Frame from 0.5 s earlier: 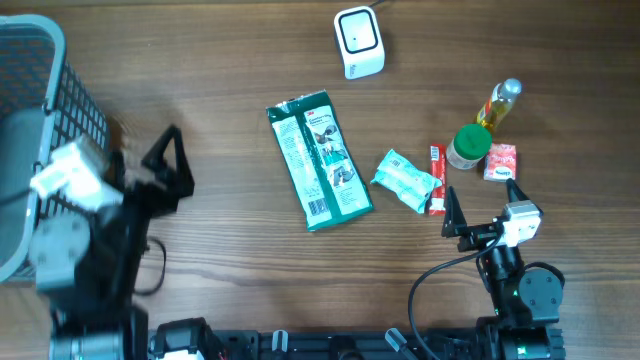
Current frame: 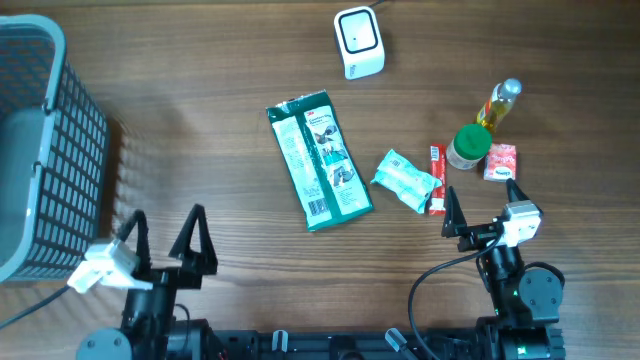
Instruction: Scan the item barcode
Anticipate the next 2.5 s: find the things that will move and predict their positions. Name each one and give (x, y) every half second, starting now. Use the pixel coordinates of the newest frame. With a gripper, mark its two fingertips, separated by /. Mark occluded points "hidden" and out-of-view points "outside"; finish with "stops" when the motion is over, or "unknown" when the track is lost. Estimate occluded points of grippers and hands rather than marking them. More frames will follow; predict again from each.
robot's left gripper: (146, 206)/(196, 202) (142, 173)/(196, 183) (171, 193)/(215, 186) stops

